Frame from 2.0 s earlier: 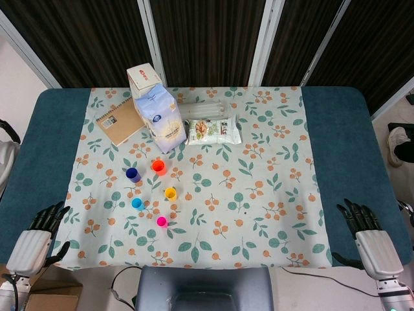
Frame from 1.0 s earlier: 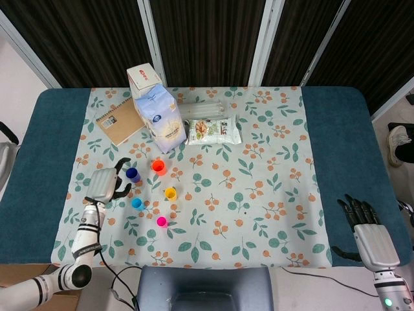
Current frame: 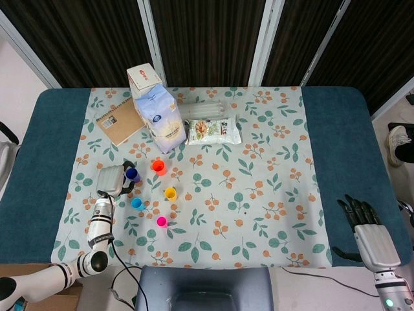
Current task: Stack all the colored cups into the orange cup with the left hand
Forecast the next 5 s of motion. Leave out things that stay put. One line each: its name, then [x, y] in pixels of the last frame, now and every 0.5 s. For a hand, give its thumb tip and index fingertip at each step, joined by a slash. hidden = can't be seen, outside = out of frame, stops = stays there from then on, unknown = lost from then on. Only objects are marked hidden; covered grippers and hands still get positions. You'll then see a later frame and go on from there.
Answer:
dark blue cup: [133, 175] [134, 175] [136, 165] [149, 158] [155, 164] [158, 168] [158, 168] [158, 168] [158, 168] [158, 168] hidden
yellow cup: [171, 194] [171, 194] [171, 194] [171, 194] [171, 194] [171, 194] [171, 194] [171, 194] [171, 194] [171, 193] [160, 167]
left robot hand: [133, 181]/[135, 167] [136, 180]/[136, 168] [138, 171]/[139, 157] [151, 165]/[151, 151] [156, 170]/[156, 150] [164, 183]/[164, 152] [171, 200]/[176, 173] [173, 203]/[178, 184] [169, 200]/[173, 187] [170, 199]/[173, 186] [159, 174]/[161, 159]

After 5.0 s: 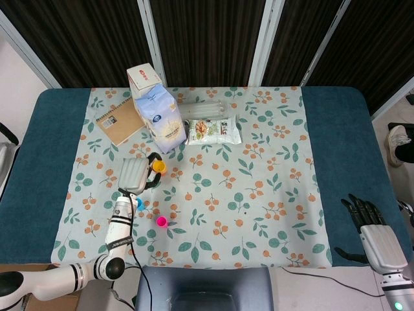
light blue cup: [138, 204] [138, 204] [138, 204] [138, 204] [138, 204] [138, 204] [138, 204] [138, 204] [139, 192] [152, 162] [157, 162]
left robot hand: [159, 174]/[161, 159] [153, 169]/[153, 156] [155, 173]/[157, 160] [151, 183]/[152, 152] [126, 213]/[131, 185] [133, 213]/[136, 191] [138, 211]/[141, 194] [140, 211]/[142, 198] [141, 198]/[143, 186] [154, 168]/[155, 156] [159, 168]/[160, 156]

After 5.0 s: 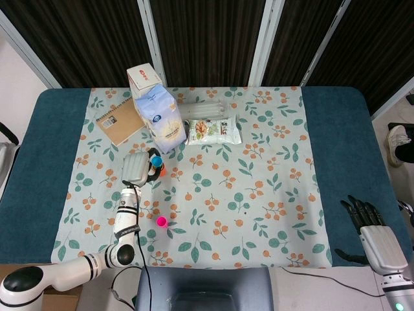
pink cup: [162, 222] [162, 222] [162, 222] [162, 222] [162, 222] [162, 222] [162, 222] [162, 222] [161, 207] [165, 171] [161, 162]
left robot hand: [159, 168]/[160, 156] [158, 172]/[159, 160] [159, 183]/[160, 154] [151, 229]/[156, 196] [160, 230]/[166, 205] [163, 229]/[168, 212] [163, 228]/[167, 215] [164, 228]/[167, 217] [164, 212]/[166, 201] [169, 176]/[169, 166] [164, 167]/[164, 157]
right robot hand: [336, 250]/[341, 201] [336, 249]/[342, 200] [335, 251]/[340, 202] [330, 253]/[333, 205] [331, 253]/[335, 204] [331, 253]/[336, 204] [332, 253]/[337, 204] [332, 253]/[337, 204] [332, 253]/[337, 204] [334, 251]/[339, 203] [335, 250]/[341, 201]

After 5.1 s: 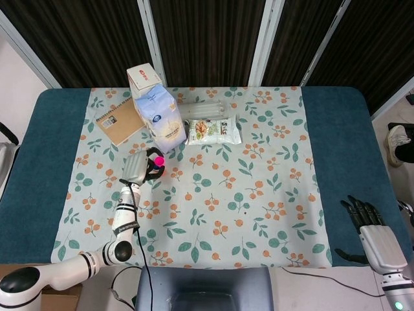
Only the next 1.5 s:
left robot hand: [163, 167]/[163, 156] [158, 168]/[157, 154] [151, 177]/[150, 151] [143, 187]/[142, 155]

